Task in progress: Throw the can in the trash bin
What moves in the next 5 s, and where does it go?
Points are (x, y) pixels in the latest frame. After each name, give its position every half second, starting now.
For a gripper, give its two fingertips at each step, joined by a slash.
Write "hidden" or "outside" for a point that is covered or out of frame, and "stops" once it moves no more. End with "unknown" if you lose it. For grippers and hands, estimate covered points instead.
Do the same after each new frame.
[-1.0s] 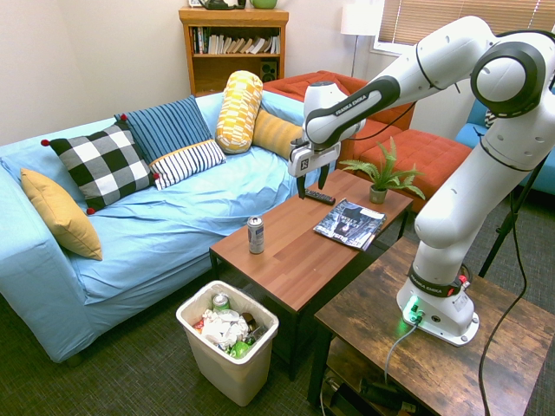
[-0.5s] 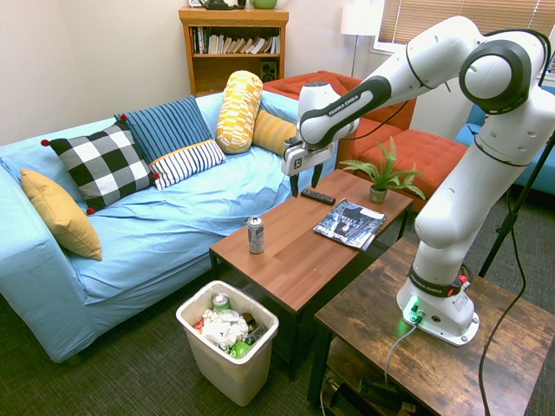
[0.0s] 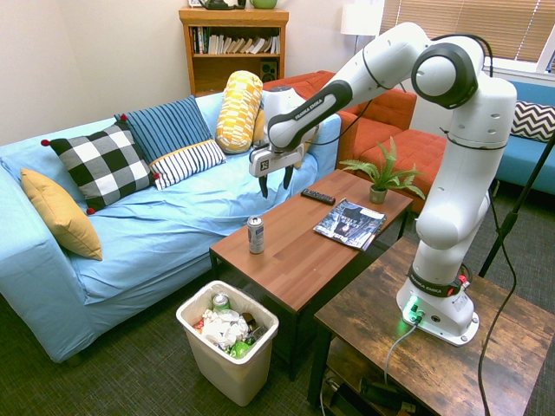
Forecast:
silver drink can: (256, 235) (256, 235) (256, 235) (256, 235) (256, 235) (256, 235) (256, 235) (235, 237) (216, 243) (214, 275) (219, 305)
robot gripper: (265, 198)/(285, 189) (255, 211)/(275, 202) (249, 222)/(270, 213) (250, 227)/(271, 219) (247, 231)/(268, 224) (248, 233)/(268, 225) (249, 230)/(264, 224) (228, 233)/(242, 225) (208, 240)/(222, 231) (204, 268)/(217, 256) (203, 270)/(217, 255)

